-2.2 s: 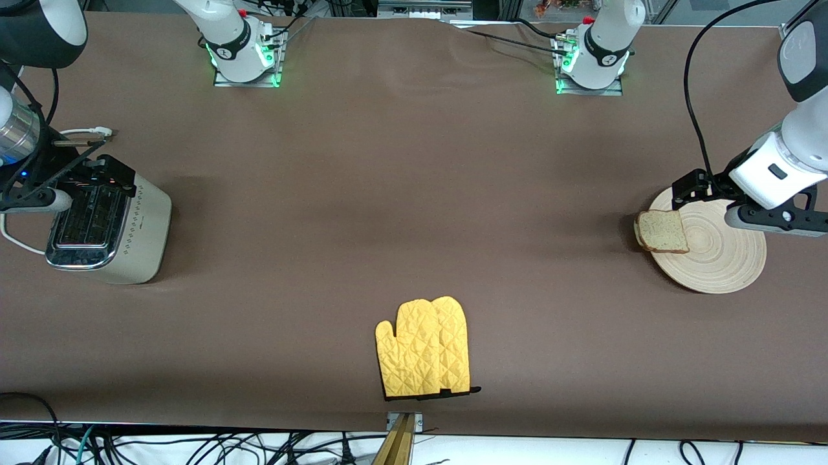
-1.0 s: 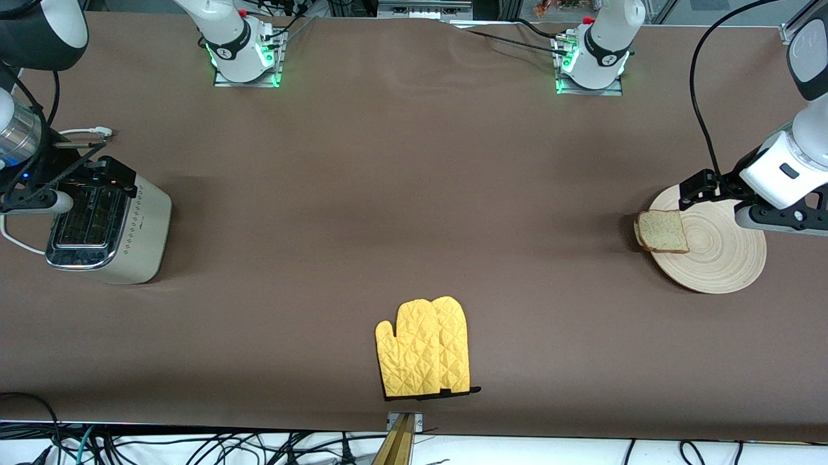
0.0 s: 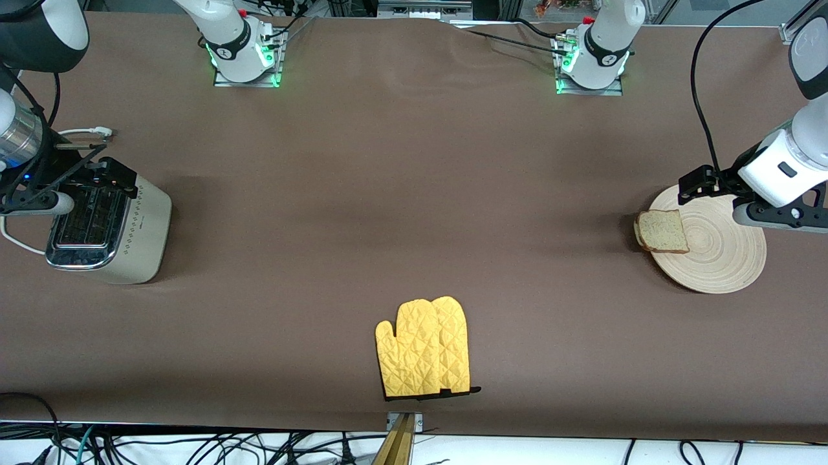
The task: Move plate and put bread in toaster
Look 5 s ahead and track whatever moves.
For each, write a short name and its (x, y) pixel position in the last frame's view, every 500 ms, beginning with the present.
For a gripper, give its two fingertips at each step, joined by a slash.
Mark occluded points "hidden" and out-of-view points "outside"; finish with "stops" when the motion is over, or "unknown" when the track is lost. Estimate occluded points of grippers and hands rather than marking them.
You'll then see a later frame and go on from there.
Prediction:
round wooden plate: (708, 238) (708, 238) (708, 238) (708, 238) (708, 238) (708, 238) (708, 238) (707, 238) (703, 236) (677, 228) (614, 223)
slice of bread: (661, 231) (661, 231) (661, 231) (661, 231) (661, 231) (661, 231) (661, 231) (660, 231) (657, 229) (634, 212) (576, 199)
robot's left gripper: (681, 199)/(731, 205) (681, 199)/(731, 204) (720, 202)/(766, 207) (819, 201)/outside (814, 215)/(818, 221) (783, 224)/(780, 229) (758, 222)/(752, 228) (742, 228)/(741, 229) (742, 229)/(742, 229) (726, 228)/(725, 229) (658, 236)/(658, 237)

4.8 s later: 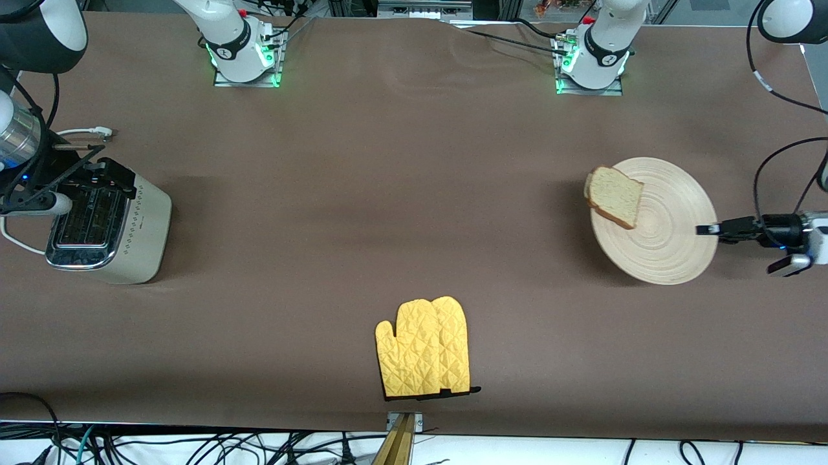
round wooden plate: (653, 221) (557, 225) (477, 229) (435, 230) stops
slice of bread: (615, 196) (522, 202) (445, 208) (403, 213) stops
robot's left gripper: (693, 230)/(692, 231) (595, 242)/(595, 243) (524, 236)/(524, 236) (478, 234)/(478, 234) (475, 232)/(476, 234) (474, 239)/(481, 246) (517, 252)/(526, 262) (599, 252)/(615, 266) (645, 262)/(673, 275) (691, 272)/(730, 283) (723, 242)/(772, 250)
robot's right gripper: (79, 196)/(131, 195) (77, 196)/(129, 196) (76, 198)/(127, 198) (84, 205)/(134, 204) (98, 208)/(146, 207) (125, 206)/(168, 206) (195, 216)/(232, 221) (288, 227)/(323, 239) (345, 229)/(378, 240) (360, 219)/(391, 229) (364, 204)/(396, 213)

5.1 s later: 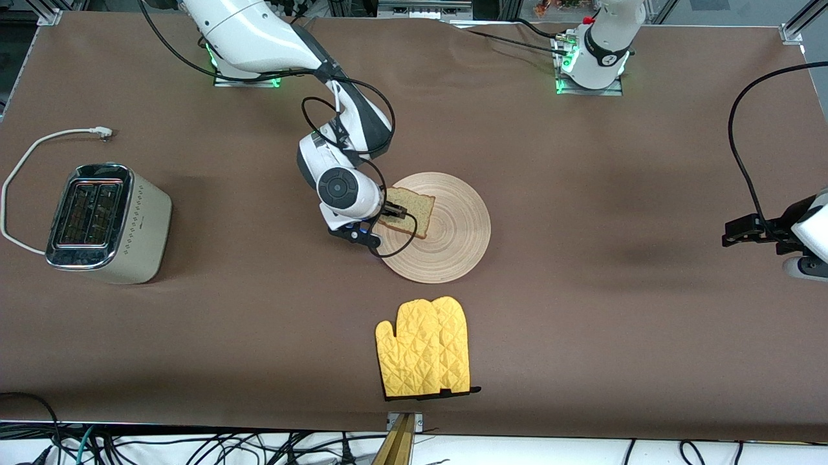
slice of bread: (405, 212) (405, 212) (391, 217) (376, 222) (347, 225) (206, 217) (75, 198) (61, 204) (62, 211) hidden hidden
robot's left gripper: (724, 241)/(774, 248) (719, 239)/(772, 246) (681, 196)/(734, 203) (677, 197)/(727, 199) (686, 197)/(737, 201) (692, 198)/(743, 202) (698, 184)/(751, 189) stops
robot's right gripper: (364, 202)/(395, 211) (372, 200)/(391, 206) (382, 201)/(385, 202) (384, 203)/(387, 204) (331, 214)/(334, 215) (175, 203)/(179, 204) (25, 184)/(30, 184) outside/(3, 192) outside/(3, 205) (19, 217)/(24, 217) (22, 224)/(42, 224)

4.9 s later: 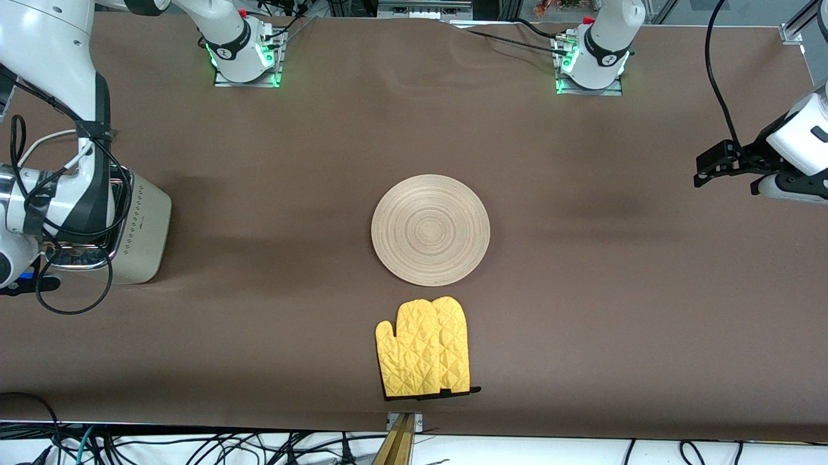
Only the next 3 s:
robot's right gripper: (26, 223)/(36, 223) outside/(49, 226) (27, 232)/(81, 232) (79, 237)/(128, 232) (93, 239)/(143, 231) (75, 217)/(128, 209) (85, 208)/(136, 202)

